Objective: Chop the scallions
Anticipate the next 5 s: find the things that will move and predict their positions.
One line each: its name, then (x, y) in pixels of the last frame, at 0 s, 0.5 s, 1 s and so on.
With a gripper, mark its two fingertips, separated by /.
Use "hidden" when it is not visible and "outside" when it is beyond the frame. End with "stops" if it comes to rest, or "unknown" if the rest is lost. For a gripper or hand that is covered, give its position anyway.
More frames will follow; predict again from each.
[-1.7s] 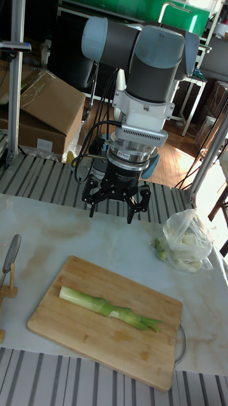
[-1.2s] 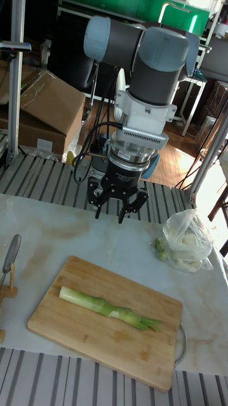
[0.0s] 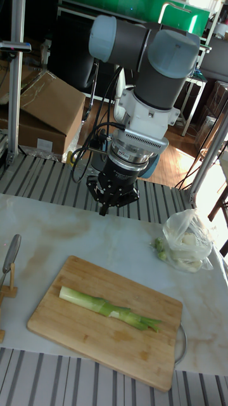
black two-finger gripper: (101, 214)/(104, 216) (103, 216)/(106, 217) (103, 218)/(106, 218) (97, 222)/(100, 222) (81, 237)/(84, 238) (66, 254)/(69, 255) (54, 274)/(58, 274) (34, 288)/(39, 289) (5, 291)/(17, 294) (1, 288)/(14, 292) (0, 288)/(7, 292)

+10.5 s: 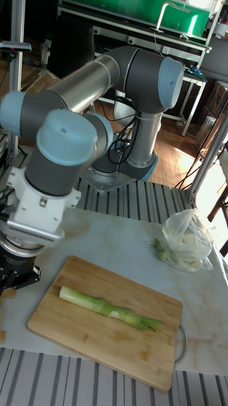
steel kitchen knife: hidden hidden (12, 283) (34, 286) (62, 291) (89, 295) (92, 299) (89, 303) (87, 307) (82, 307) (78, 306)
black two-finger gripper: (0, 296)/(0, 298) (6, 284)/(7, 285) (13, 268)/(17, 269) (36, 269)/(41, 270) (64, 273)/(68, 274) (91, 277)/(96, 278) (95, 282)/(99, 283) (92, 287)/(96, 288) (89, 292)/(93, 293) (85, 293)/(89, 294) (82, 293)/(86, 294)

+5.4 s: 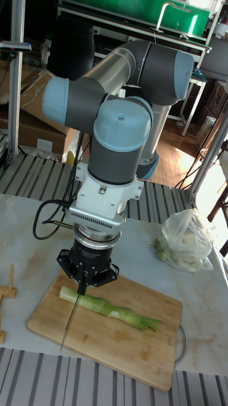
steel kitchen knife: (75, 306) (78, 306) (81, 307) (82, 306) (82, 306) (82, 306) (82, 307) (82, 308) (82, 309) stops
black two-finger gripper: (79, 294)/(83, 295) (81, 294)/(85, 295) (84, 295)/(88, 296) (85, 294)/(89, 295) (84, 294)/(88, 295) (83, 295)/(88, 296) (84, 295)/(88, 296) (84, 296)/(88, 297) (83, 297)/(87, 298) stops

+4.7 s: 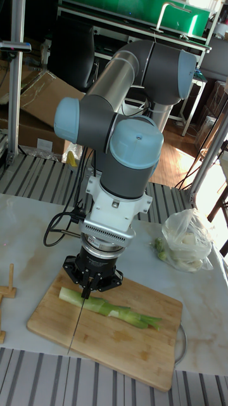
steel kitchen knife: (82, 310) (82, 311) (82, 311) (82, 312) (82, 312) (82, 312) (82, 313) (82, 313) stops
black two-finger gripper: (83, 298)/(87, 299) (83, 298)/(87, 299) (83, 299)/(87, 300) (82, 299)/(87, 301) (82, 300)/(87, 301) (82, 301)/(87, 302) (82, 301)/(87, 302) (83, 301)/(87, 303) (83, 302)/(87, 303) stops

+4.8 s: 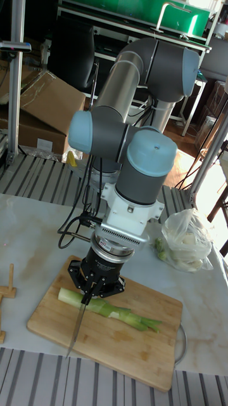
steel kitchen knife: (81, 315) (81, 315) (80, 315) (80, 315) (81, 315) (81, 317) (81, 319) (80, 322) (80, 321) (81, 318) (82, 313)
green scallion stalk: (108, 311) (108, 311) (108, 311) (108, 311) (108, 311) (108, 314) (108, 317) (108, 319) (108, 318) (109, 317) (109, 315)
black two-finger gripper: (82, 303)/(87, 305) (82, 303)/(86, 305) (82, 303)/(86, 304) (82, 303)/(86, 304) (82, 303)/(87, 305) (82, 305)/(87, 307) (82, 307)/(87, 309) (82, 309)/(86, 311) (81, 309)/(85, 311) (82, 306)/(86, 307) (83, 301)/(88, 303)

